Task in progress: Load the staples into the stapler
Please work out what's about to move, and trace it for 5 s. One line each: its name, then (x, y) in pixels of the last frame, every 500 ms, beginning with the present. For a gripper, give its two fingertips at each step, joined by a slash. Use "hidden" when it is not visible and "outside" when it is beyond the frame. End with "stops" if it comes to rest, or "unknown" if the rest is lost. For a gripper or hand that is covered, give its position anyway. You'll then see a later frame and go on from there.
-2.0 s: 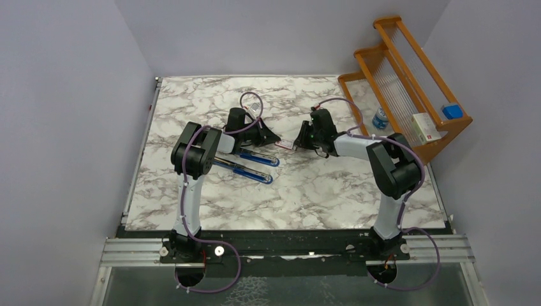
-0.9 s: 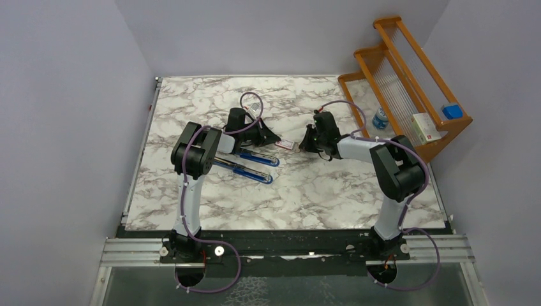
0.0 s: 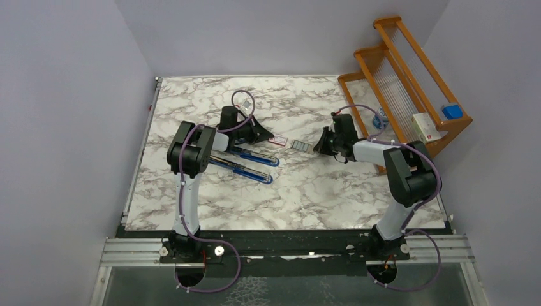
robot's left gripper: (273, 135)/(273, 135) (271, 132)/(275, 129) (266, 126)/(273, 123) (260, 128)/(269, 125) stops
robot's right gripper: (315, 149)/(315, 149) (316, 148)/(320, 149) (314, 144)/(322, 145) (315, 151)/(319, 152) (315, 142)/(316, 142) (314, 136)/(318, 136) (307, 131)/(310, 131) (307, 136)/(311, 136) stops

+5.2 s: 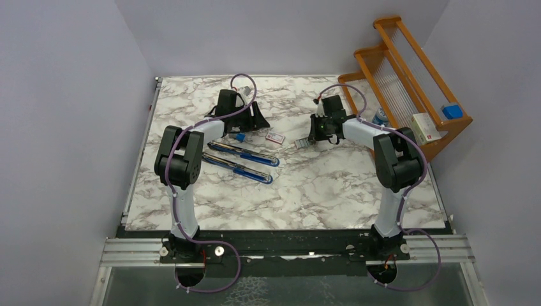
robot's right gripper: (310, 139)/(312, 139) (312, 138)/(313, 138) (311, 137)/(314, 137) (310, 138)/(314, 138) (309, 139)/(313, 139) (308, 139)/(312, 139) (309, 139)/(311, 139) (309, 136)/(311, 136) (309, 136)/(312, 135) (306, 142)/(308, 141) (290, 178)/(292, 176)

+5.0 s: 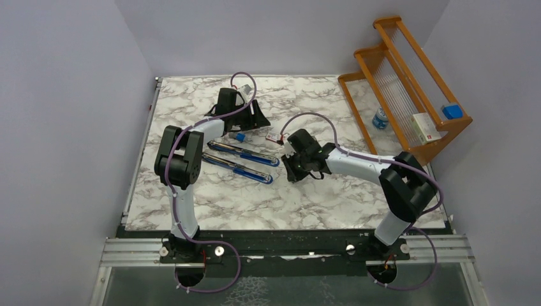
silver staple strip: hidden (307, 142) hidden (307, 142) (307, 142) (307, 142) (308, 141) (305, 133) (298, 123) (300, 115) (306, 119)
robot's left gripper: (260, 125)/(269, 123) (260, 125)/(269, 123) (260, 125)/(269, 123) (260, 125)/(269, 123) (260, 125)/(269, 123) (260, 125)/(269, 123) (260, 125)/(269, 123) (260, 123)/(269, 121) (271, 108)/(279, 117) (295, 123)/(297, 138) (303, 124)/(303, 135)
robot's right gripper: (290, 178)/(292, 176) (286, 185)/(292, 180) (298, 154)/(306, 151) (307, 134)/(314, 132) (304, 135)/(310, 134) (305, 138)/(310, 136) (306, 138)/(309, 137) (305, 131)/(308, 130) (298, 120)/(299, 119) (301, 112)/(301, 111) (308, 118)/(307, 116)

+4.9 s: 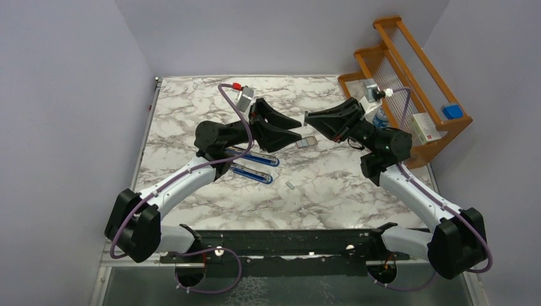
silver staple strip: (306, 118) (306, 123) (306, 123) (306, 123) (305, 124) (306, 124) (303, 126) (294, 137) (279, 175) hidden hidden
robot's left gripper: (301, 123)/(302, 134) (307, 124)/(307, 136) (307, 123)/(307, 135) (307, 122)/(307, 132) (308, 123)/(308, 129) (308, 125)/(308, 127) (308, 125)/(308, 127) (293, 139)/(294, 141) (277, 176)/(277, 178) (280, 194)/(279, 196) (284, 192)/(283, 194)
robot's right gripper: (307, 116)/(307, 114) (307, 120)/(307, 118) (307, 121)/(307, 118) (307, 121)/(307, 119) (306, 123)/(306, 121) (307, 123)/(306, 120) (309, 126)/(308, 117) (330, 123)/(335, 111) (327, 127)/(334, 118) (326, 130)/(335, 121) (328, 131)/(337, 122)

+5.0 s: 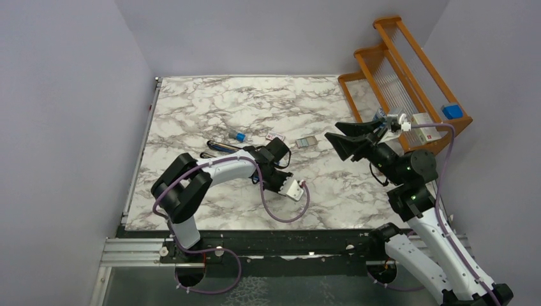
silver staple strip: (304, 143) (304, 143) (304, 143) (304, 143) (304, 143) (304, 143) (304, 143) (304, 140) (305, 136) (307, 131) (313, 132)
robot's left gripper: (284, 192)/(283, 194) (288, 184)/(280, 197) (279, 131)/(284, 153) (247, 104)/(268, 115) (248, 113)/(268, 121) (249, 114)/(270, 121) (249, 114)/(270, 122) (250, 115)/(270, 122) (251, 114)/(271, 121) (259, 118)/(279, 114) (295, 125)/(313, 118)
robot's right gripper: (328, 131)/(337, 122) (328, 130)/(338, 121) (332, 118)/(344, 116) (313, 130)/(318, 129) (307, 137)/(310, 136) (307, 141)/(309, 141) (307, 142)/(308, 142) (308, 141)/(308, 141) (308, 136)/(308, 136) (311, 132)/(311, 132) (317, 133)/(317, 133)

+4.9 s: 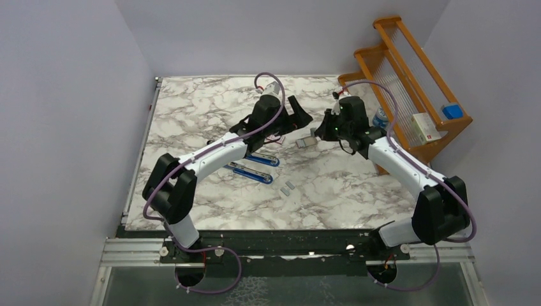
robot's left gripper: (292, 124)/(310, 117) (297, 131)/(313, 124) (301, 133)/(315, 128) (303, 135)/(315, 131) (307, 133)/(315, 130) (310, 133)/(316, 131) (312, 131)/(316, 130) stops

